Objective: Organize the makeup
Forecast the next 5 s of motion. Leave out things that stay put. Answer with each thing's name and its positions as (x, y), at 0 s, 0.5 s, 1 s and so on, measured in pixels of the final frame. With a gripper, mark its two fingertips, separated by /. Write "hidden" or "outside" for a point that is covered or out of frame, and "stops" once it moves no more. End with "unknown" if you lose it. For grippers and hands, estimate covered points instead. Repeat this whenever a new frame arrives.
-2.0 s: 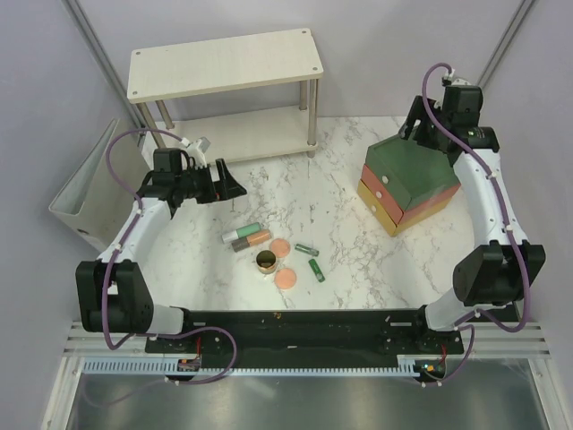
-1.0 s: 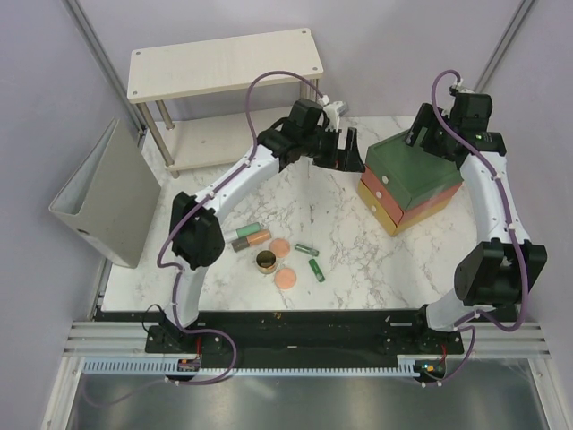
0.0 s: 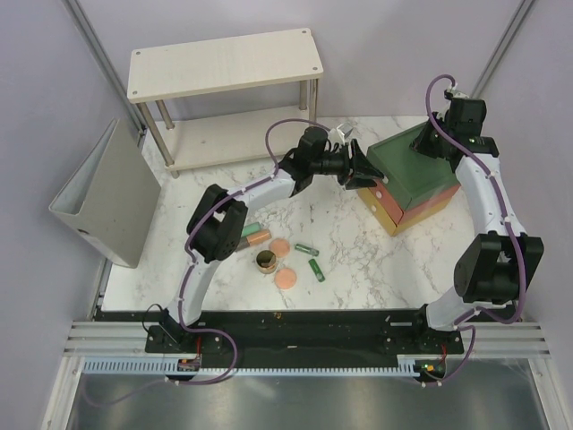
green drawer: (412, 168) (412, 168) (412, 168) (410, 169) (401, 174) (385, 183) stops
robot's left gripper: (376, 186)/(384, 178) (381, 189)/(387, 181) (384, 188)/(389, 181) (387, 184)/(390, 181) (382, 188)/(384, 185) (358, 203)/(361, 200) (345, 218)/(357, 212) (295, 224)/(317, 227) (225, 209)/(253, 214) (227, 215)/(249, 228) (230, 224)/(249, 237)

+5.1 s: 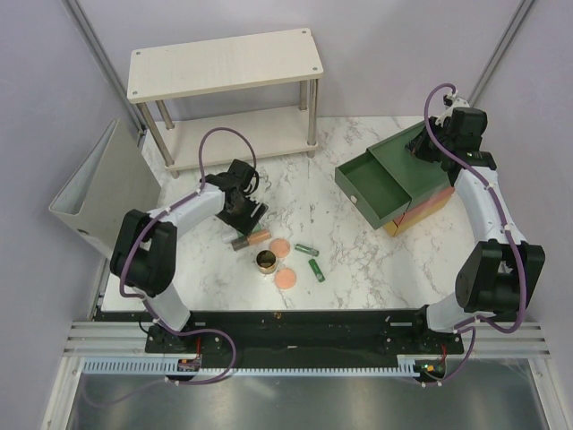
mint green tube with white cap: (241, 233) (241, 229) (250, 198) (300, 151) (361, 163) (375, 170) (382, 178) (376, 197) (372, 200) stops
robot's left gripper: (230, 223)/(249, 236) (235, 230)/(244, 236) (243, 201)/(251, 205) (301, 154)/(308, 151) (364, 169)/(369, 164) (377, 177)/(383, 173) (377, 182)/(388, 177) (375, 174)/(387, 170) (296, 158)/(320, 167) (230, 222)/(253, 237) (239, 230)/(260, 244)

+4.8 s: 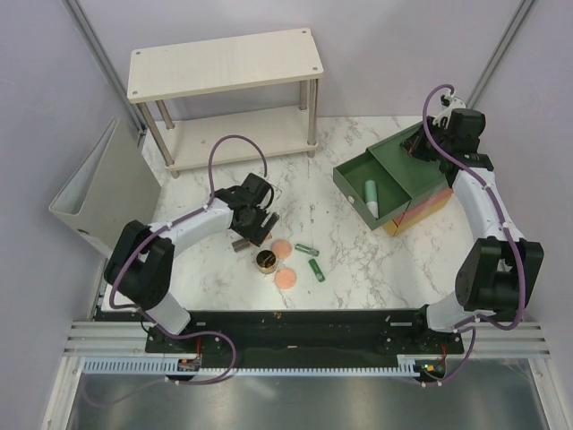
peach foundation tube with gray cap: (252, 241) (254, 241) (256, 225) (302, 166) (352, 164) (374, 174) (388, 188) (379, 200) (387, 191) (373, 194) (371, 195)
robot's left gripper: (237, 227)/(258, 242) (249, 236)/(262, 245) (255, 225)/(262, 229) (300, 160)/(308, 161) (358, 161)/(364, 159) (380, 174)/(386, 172) (382, 182)/(393, 181) (380, 174)/(393, 175) (367, 167)/(367, 167) (337, 205)/(337, 205) (352, 203)/(352, 203)

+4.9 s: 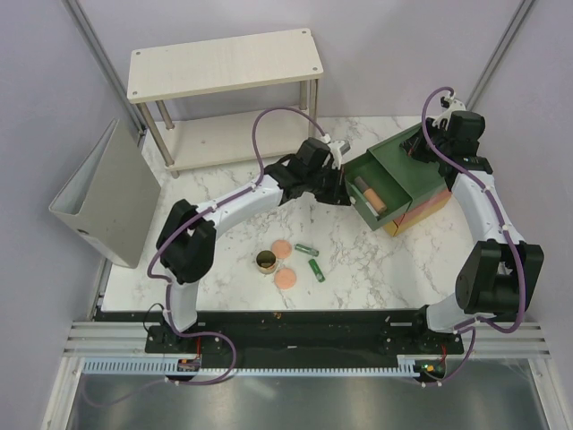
green drawer: (381, 185) (404, 173) (411, 169) stops
robot's left gripper: (350, 204)/(350, 204) (378, 190)/(378, 190) (380, 196)/(383, 196) (364, 207)/(376, 199) (370, 205)/(376, 197) (375, 200)/(380, 193) (379, 198)/(382, 194) (370, 207)/(370, 207) (363, 212)/(369, 204) (375, 199)/(379, 190) (378, 199)/(382, 192)

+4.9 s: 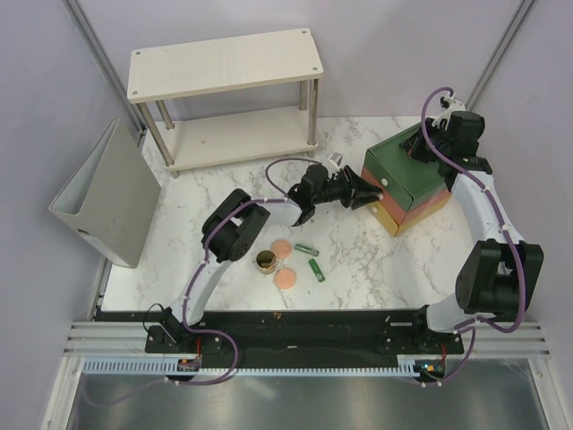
orange-red drawer: (407, 184) (407, 184) (407, 184) (407, 184) (407, 184) (407, 184) (407, 184) (407, 184) (407, 184) (406, 184) (397, 190)
robot's left gripper: (378, 199)/(382, 192) (381, 198)/(382, 195) (381, 197)/(381, 196) (371, 209)/(371, 209) (378, 201)/(381, 193) (384, 200)/(386, 193) (378, 205)/(382, 197) (380, 203)/(383, 196) (382, 199)/(384, 194) (382, 197)/(382, 196) (373, 201)/(373, 201)

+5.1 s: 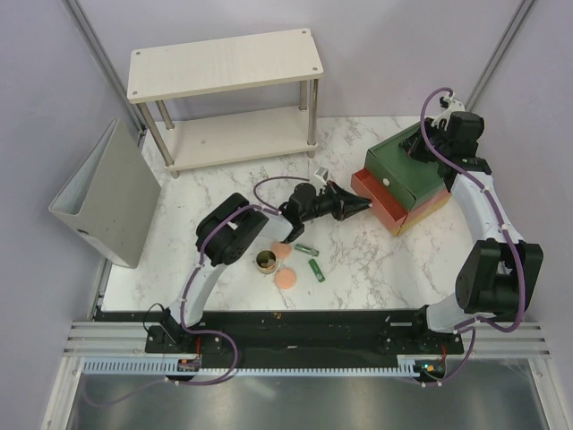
orange-red drawer: (395, 191) (378, 200) stops
small green lip balm tube: (306, 250) (306, 250) (306, 250) (306, 250) (306, 250) (309, 249) (310, 246) hidden hidden hidden (367, 215)
robot's left gripper: (369, 203)/(370, 202) (352, 214)/(353, 213) (344, 217)/(347, 208) (319, 202)/(330, 203) (292, 230)/(301, 242) (296, 244)/(301, 258) (303, 248)/(304, 251) (301, 240)/(302, 241) (324, 197)/(324, 198) (361, 192)/(362, 196) (351, 187)/(359, 205)

